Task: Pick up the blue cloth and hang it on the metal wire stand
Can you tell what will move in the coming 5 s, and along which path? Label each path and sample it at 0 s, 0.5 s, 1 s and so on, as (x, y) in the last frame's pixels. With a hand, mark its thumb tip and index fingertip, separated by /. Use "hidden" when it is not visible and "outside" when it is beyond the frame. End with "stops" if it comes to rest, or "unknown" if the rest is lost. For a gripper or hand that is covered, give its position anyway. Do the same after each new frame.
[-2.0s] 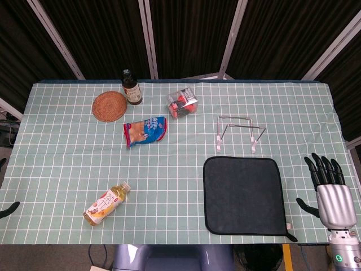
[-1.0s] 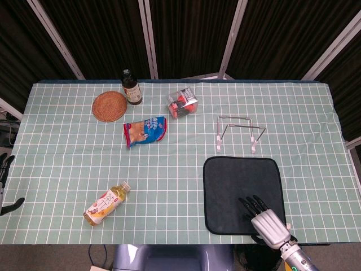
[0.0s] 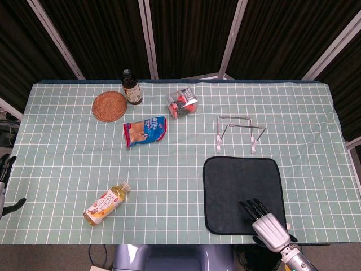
blue and grey cloth: (245, 196) (245, 196) (245, 196) (244, 195) (243, 185) (243, 179) stops
right robot hand: (253, 237)/(245, 219) (252, 231)/(245, 219) (250, 228)/(246, 221) (248, 219)/(245, 213) (248, 183)/(245, 177) (243, 166)/(241, 160) (245, 159)/(244, 154) (246, 158)/(245, 151) (249, 161)/(244, 146) (259, 179)/(251, 161) (266, 192)/(260, 180)

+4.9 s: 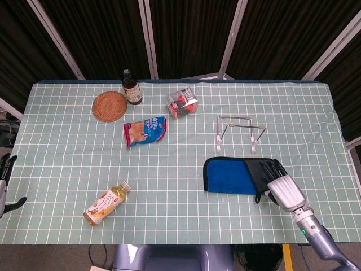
right robot hand: (267, 193)/(262, 179) (261, 192)/(255, 183) (258, 188)/(254, 182) (258, 186)/(255, 181) (261, 183)/(258, 177) (272, 175)/(269, 161) (275, 177)/(271, 149) (249, 176)/(242, 142) (219, 175)/(209, 158) (206, 176)/(197, 168) (205, 176)/(198, 171)

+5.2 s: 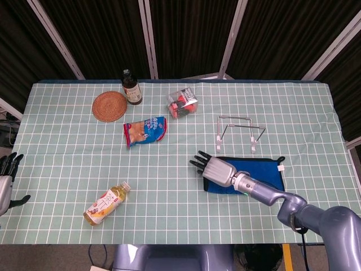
blue and grey cloth: (244, 176) (244, 176) (244, 176) (244, 176) (244, 176) (245, 176) (246, 176) (247, 176) (247, 173) (242, 162) (252, 146)
right robot hand: (204, 176)/(197, 171) (205, 176)/(199, 171) (206, 175)/(201, 171) (207, 175)/(203, 171) (208, 175)/(205, 172) (210, 176)/(207, 172) (212, 177)/(209, 173) (213, 176)/(211, 172) (220, 170)/(217, 165) (239, 152)/(235, 144) (267, 138)/(264, 128)

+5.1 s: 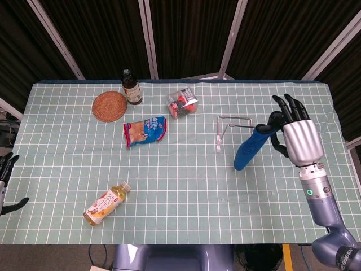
blue and grey cloth: (255, 142) (255, 140) (248, 134) (246, 130) (243, 127) (243, 124) (241, 123) (240, 123) (241, 131) (243, 139) (243, 139)
left robot hand: (28, 198)/(19, 155) (26, 198)/(16, 155) (24, 197)/(14, 154) (23, 196)/(13, 153) (23, 195)/(12, 152) (23, 194)/(13, 152) (24, 193)/(14, 152) (23, 193)/(14, 152) (23, 193)/(13, 152) (24, 193)/(14, 152) (26, 194)/(16, 152)
right robot hand: (272, 135)/(270, 125) (269, 129)/(268, 119) (261, 120)/(261, 109) (259, 110)/(258, 100) (255, 104)/(255, 95) (254, 99)/(254, 89) (250, 96)/(249, 87) (245, 99)/(245, 88) (244, 104)/(247, 80) (244, 108)/(252, 71) (261, 126)/(274, 85)

